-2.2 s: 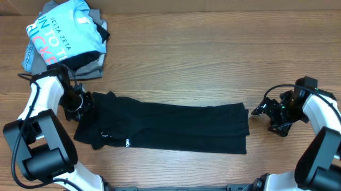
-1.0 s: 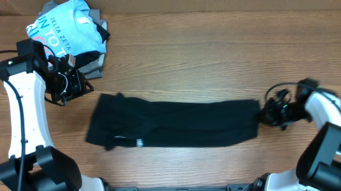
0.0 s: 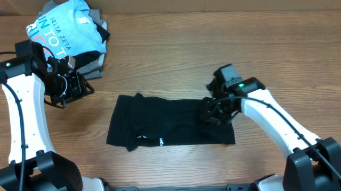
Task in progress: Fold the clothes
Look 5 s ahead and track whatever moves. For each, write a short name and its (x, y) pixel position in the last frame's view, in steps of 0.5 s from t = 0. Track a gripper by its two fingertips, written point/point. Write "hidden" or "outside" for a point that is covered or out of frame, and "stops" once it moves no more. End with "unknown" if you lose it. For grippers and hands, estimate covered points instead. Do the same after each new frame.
robot's left gripper: (83, 96)/(93, 91) (82, 97)/(94, 91) (83, 98)/(94, 93) (83, 100)/(95, 94) (82, 100)/(95, 94) (82, 100)/(96, 94) (82, 100)/(96, 93) (82, 100)/(96, 93) (82, 101)/(96, 93) (91, 117)/(108, 108) (113, 128)/(130, 120)
robot's right gripper: (197, 119)/(204, 120) (198, 112)/(207, 114) (207, 109)/(215, 113) (183, 115)/(191, 116) (200, 109)/(215, 113) (184, 121)/(200, 119) (181, 111)/(195, 114) (190, 114)/(190, 114) (183, 101)/(196, 105) (210, 95)/(222, 101) (218, 97)/(230, 103)

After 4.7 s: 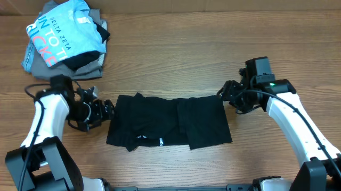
black shirt with white logo: (169, 121) (172, 121) (165, 121) (157, 121) (150, 121) (150, 121) (150, 121) (149, 121) stops
robot's left gripper: (101, 124)/(119, 115) (126, 121)/(142, 117) (131, 134)/(131, 134) (124, 97)/(126, 96) (147, 117)/(163, 116) (145, 114)/(145, 114) (177, 137)/(178, 137) (124, 108)/(127, 107) (103, 107)/(113, 104) (97, 111)/(123, 103) (120, 118)/(140, 112)
robot's right gripper: (217, 96)/(230, 103) (218, 98)/(230, 104) (219, 100)/(232, 106) (229, 98)/(241, 106) (229, 99)/(241, 106) (226, 98)/(239, 105) (225, 99)/(238, 106) (195, 104)/(202, 105) (154, 134)/(156, 134) (175, 138)/(176, 138) (178, 114)/(188, 116)

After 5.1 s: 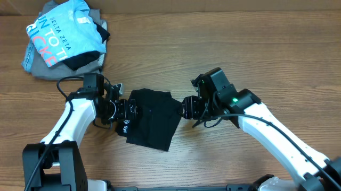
black shirt with white logo: (151, 119) (159, 120) (133, 75) (64, 49) (47, 49) (48, 46) (88, 19) (99, 12) (83, 22) stops
robot's left gripper: (121, 117)/(141, 112) (143, 115)/(145, 114) (129, 77)/(130, 77) (35, 42)/(42, 36) (35, 57)/(42, 41) (38, 50)/(38, 49) outside (61, 1)/outside (33, 47)/(44, 29) (29, 25)/(52, 13) (100, 73)/(133, 75)
robot's right gripper: (178, 113)/(189, 114) (180, 113)/(190, 114) (189, 110)/(199, 112) (191, 114)/(202, 115) (192, 116)/(203, 118) (191, 115)/(202, 117) (191, 115)/(202, 117) (194, 120)/(205, 123) (194, 120)/(205, 123) (197, 108)/(210, 110) (215, 79)/(244, 81)

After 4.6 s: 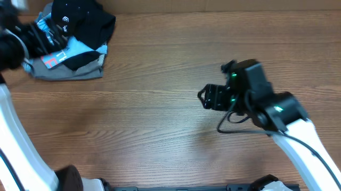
robot's left gripper: (47, 37)/(74, 28) (106, 74)/(140, 80) (105, 74)/(140, 81) (105, 74)/(140, 81) (105, 74)/(140, 81) (105, 74)/(140, 81) (105, 74)/(140, 81) (105, 74)/(140, 81) (103, 52)/(139, 59) (66, 56)/(104, 57) (68, 94)/(105, 96)
robot's right gripper: (200, 96)/(218, 98) (215, 80)/(244, 82) (216, 84)/(245, 86) (242, 70)/(274, 77) (257, 94)/(282, 102) (249, 107)/(271, 111) (241, 109)/(263, 112) stops

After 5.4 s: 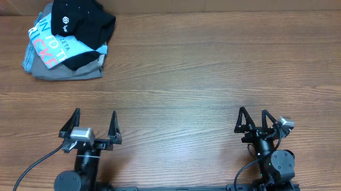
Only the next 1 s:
robot's left gripper: (79, 109)/(112, 110) (92, 113)/(121, 114) (92, 113)/(121, 114)

